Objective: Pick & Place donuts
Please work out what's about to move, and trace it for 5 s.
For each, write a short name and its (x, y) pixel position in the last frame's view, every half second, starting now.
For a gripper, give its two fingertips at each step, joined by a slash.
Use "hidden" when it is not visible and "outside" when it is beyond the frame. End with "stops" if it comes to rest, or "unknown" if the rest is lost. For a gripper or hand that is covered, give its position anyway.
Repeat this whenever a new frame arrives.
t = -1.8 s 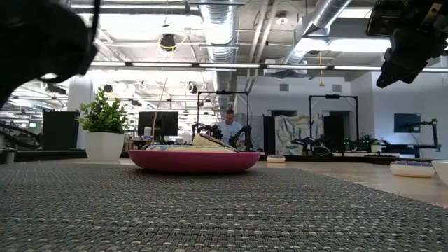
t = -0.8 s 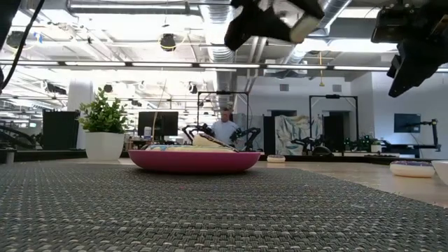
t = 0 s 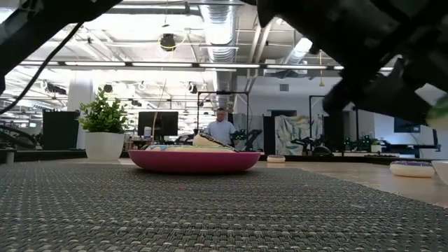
robot's left gripper: outside outside outside outside outside outside (378, 96)/(410, 80) (263, 101)/(263, 101) (170, 73)/(170, 73) (121, 42)/(121, 42) (107, 42)/(107, 42)
robot's right gripper: (398, 98)/(398, 98) (398, 98)/(398, 98) (398, 98)/(398, 98) (398, 98)/(398, 98) (398, 99)/(398, 99) (398, 99)/(398, 99) (401, 101)/(401, 101) (402, 101)/(402, 101) (400, 101)/(400, 101) (397, 99)/(397, 99) (385, 99)/(385, 99)

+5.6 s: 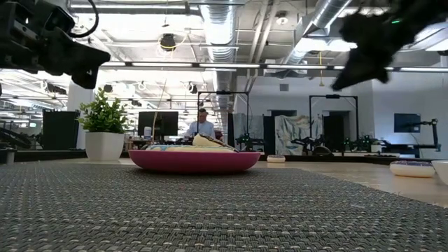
pink frosted donut: (276, 159) (276, 159) (276, 159) (276, 159) (276, 159) (276, 159) (276, 157) (281, 113) (359, 108) (421, 103) hidden
robot's right gripper: (332, 89)/(332, 89) (265, 86)/(265, 86) (271, 129)/(283, 129) (263, 142)/(283, 144) (267, 163)/(283, 163) (269, 164)/(282, 164) (270, 158)/(280, 158) (277, 116)/(286, 117) (349, 113)/(361, 115) outside outside

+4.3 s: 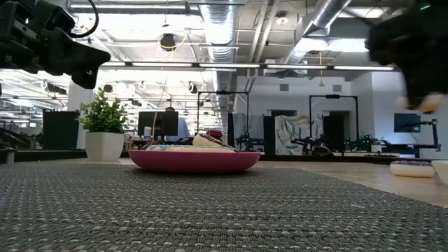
robot's right gripper: (417, 109)/(430, 113) outside outside outside outside outside outside (377, 61)/(375, 72) (402, 99)/(400, 102) (413, 122)/(417, 125) (394, 147)/(415, 148)

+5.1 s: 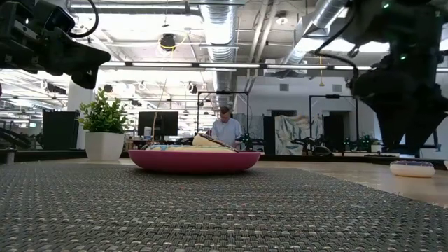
purple frosted donut: (412, 169) (412, 169) (412, 164) (417, 146) hidden hidden hidden hidden hidden hidden hidden
robot's right gripper: (390, 151)/(411, 154) (397, 175)/(421, 172) (402, 176)/(416, 174) (398, 154)/(409, 156) outside outside outside outside outside outside outside

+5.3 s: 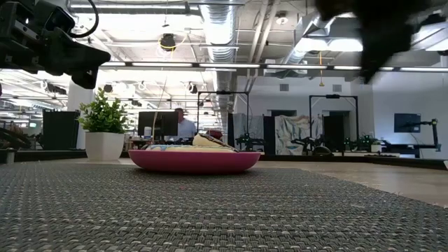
robot's right gripper: (366, 76)/(368, 82) (234, 55)/(234, 55) (217, 39)/(217, 39) (269, 83)/(269, 83) (314, 88)/(314, 88) (332, 71)/(332, 71) (349, 51)/(349, 51) (359, 47)/(359, 47) (352, 64)/(352, 64) stops

